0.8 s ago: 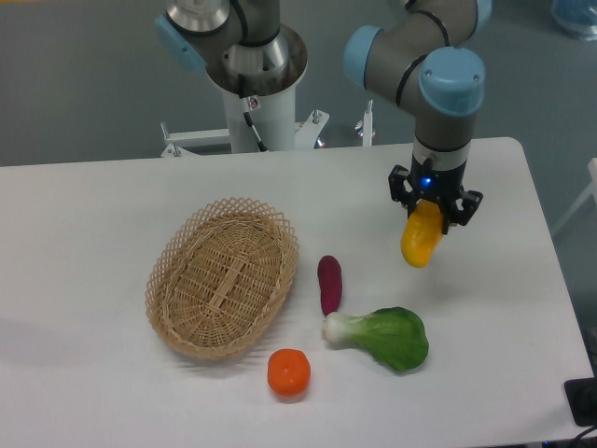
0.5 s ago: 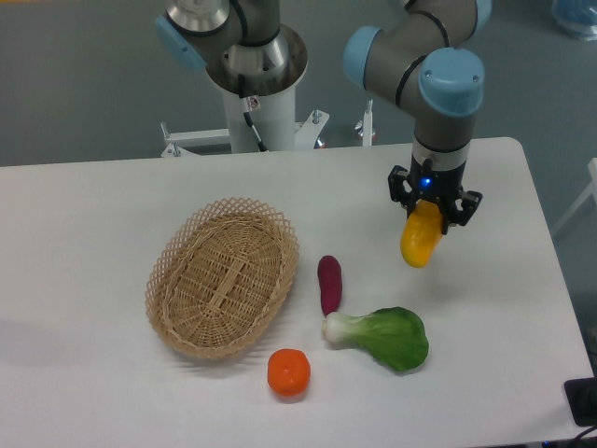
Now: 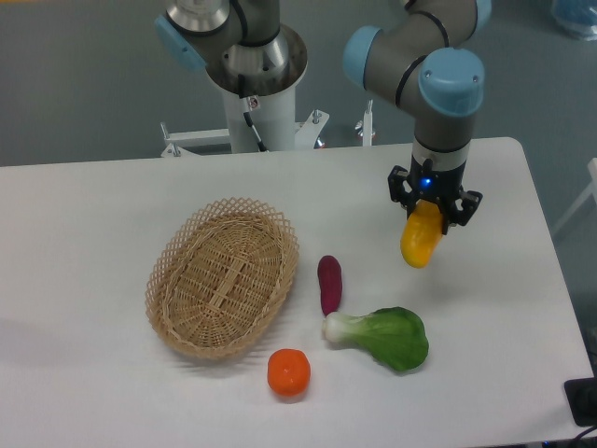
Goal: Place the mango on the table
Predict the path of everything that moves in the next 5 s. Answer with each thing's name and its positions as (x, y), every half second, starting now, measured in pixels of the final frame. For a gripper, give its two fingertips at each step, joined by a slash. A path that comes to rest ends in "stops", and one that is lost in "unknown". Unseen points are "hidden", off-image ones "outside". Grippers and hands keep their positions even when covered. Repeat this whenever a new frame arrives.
yellow mango: (422, 233) (415, 229) (409, 226) (398, 217) (383, 206) (369, 199) (370, 200) (375, 203) stops
gripper: (438, 228)/(418, 220) (434, 225)/(414, 217) (424, 220)/(405, 212) (421, 214)/(402, 205) (397, 202)/(380, 190) (389, 197)/(370, 183) (391, 199)/(366, 180) (401, 200)/(365, 175) (425, 201)/(386, 176) (438, 209)/(397, 183) (441, 214)/(400, 189)

